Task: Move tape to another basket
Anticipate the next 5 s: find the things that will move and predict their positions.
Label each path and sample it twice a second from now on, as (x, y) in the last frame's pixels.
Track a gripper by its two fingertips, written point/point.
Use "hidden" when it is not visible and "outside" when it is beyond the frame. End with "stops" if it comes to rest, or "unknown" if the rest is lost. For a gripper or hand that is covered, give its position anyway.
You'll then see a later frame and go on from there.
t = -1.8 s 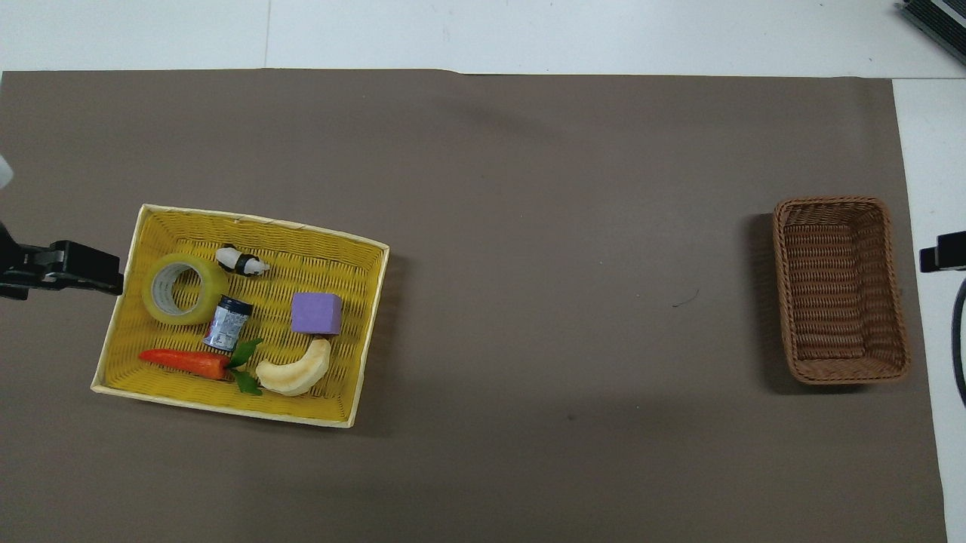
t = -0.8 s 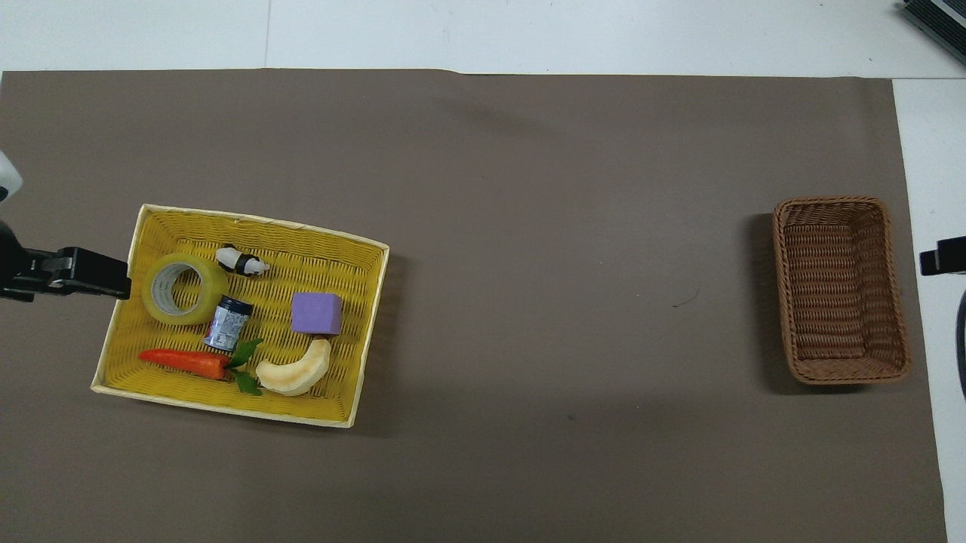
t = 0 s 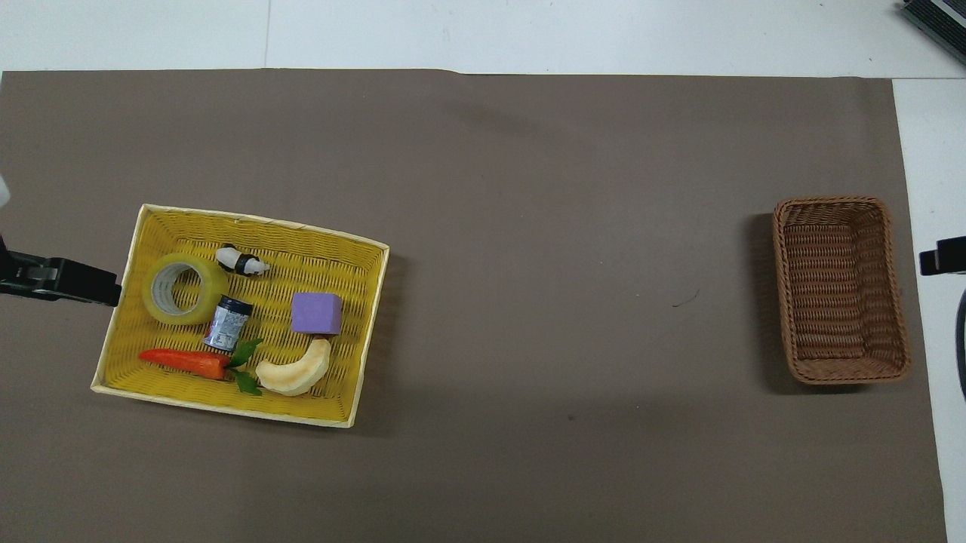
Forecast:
robot's left gripper: (110, 294)/(21, 286) (104, 307)/(26, 281) (134, 307)/(75, 268) (150, 317)/(100, 278) (156, 326)/(113, 284) (171, 336)/(115, 324) (179, 316)/(122, 341) (179, 310)/(130, 347) (177, 299)/(144, 338) (178, 306)/(154, 336) (178, 315)/(169, 325)

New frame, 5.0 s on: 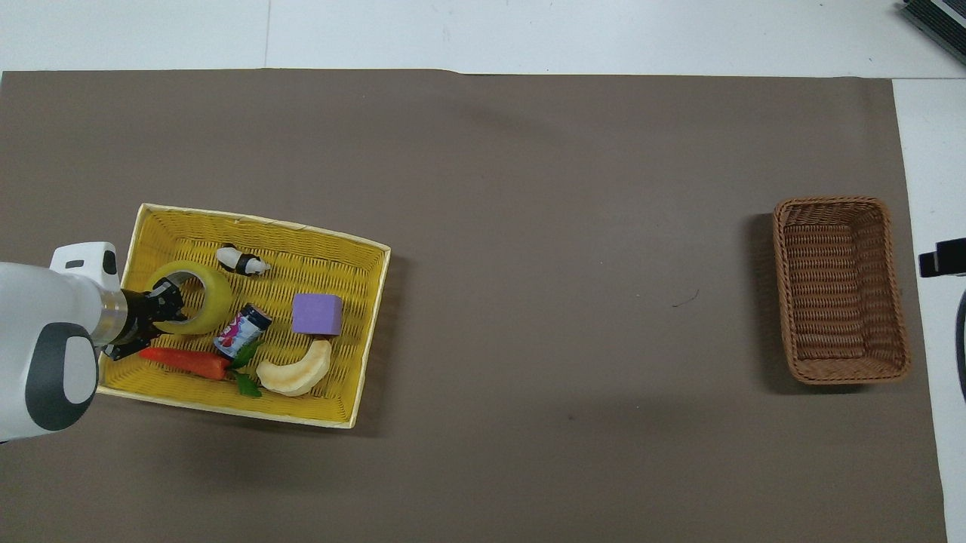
yellow tape roll: (192, 297) (226, 270) (274, 250) (404, 282) (510, 313) (571, 337) (585, 329) (596, 324) (626, 306) (687, 284) (782, 270)
robot's left gripper: (178, 315)/(169, 325) (163, 272)/(152, 283) (259, 264)/(246, 272) (391, 296)/(377, 302) (492, 323)/(477, 328) (549, 340)/(533, 343) (560, 329)/(544, 333) (574, 330)/(559, 335) (601, 310)/(551, 334) (537, 283)/(478, 322) (391, 245)/(330, 275)
robot's right gripper: outside/(929, 265) (955, 269)/(867, 274) (804, 299)/(723, 297) (725, 314)/(652, 306) (660, 271)/(603, 252) (610, 279)/(566, 267) (632, 307)/(594, 305) (617, 313)/(592, 313) (612, 301)/(612, 301) (644, 285)/(644, 285) (756, 279)/(756, 279)

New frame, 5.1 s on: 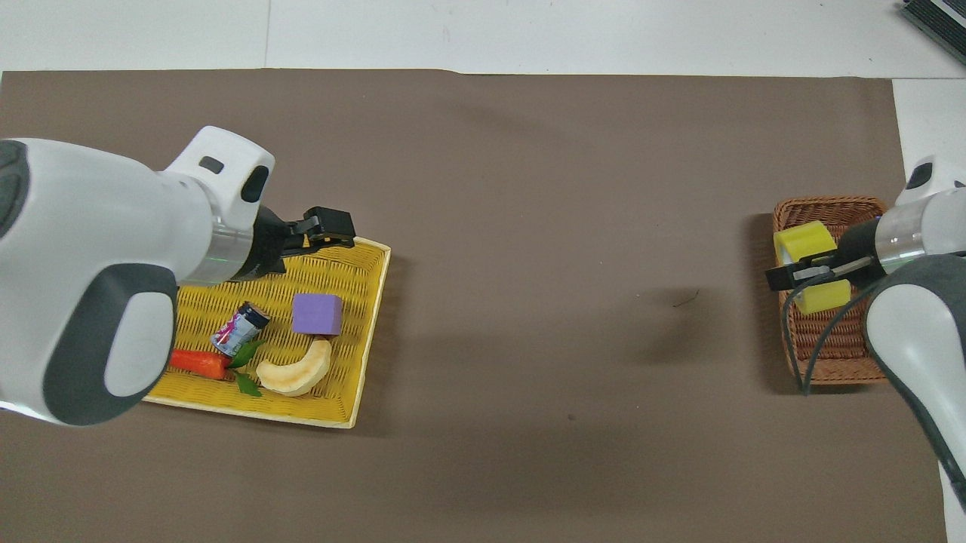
yellow tape roll: (812, 267) (877, 241) (850, 241) (839, 259) (838, 267) (821, 278) stops
robot's left gripper: (349, 238)/(286, 263) (194, 235)/(118, 242) (124, 272)/(37, 278) (106, 260)/(19, 269) (103, 263)/(16, 268) (79, 270)/outside (61, 269)/outside stops
robot's right gripper: (782, 275)/(782, 275) (858, 255)/(858, 255) (837, 255)/(837, 255) (828, 274)/(827, 275) (851, 265)/(815, 286) (860, 236)/(803, 259) (831, 214)/(766, 220) (927, 229)/(846, 225) outside/(939, 265) outside/(927, 278) outside/(899, 306)

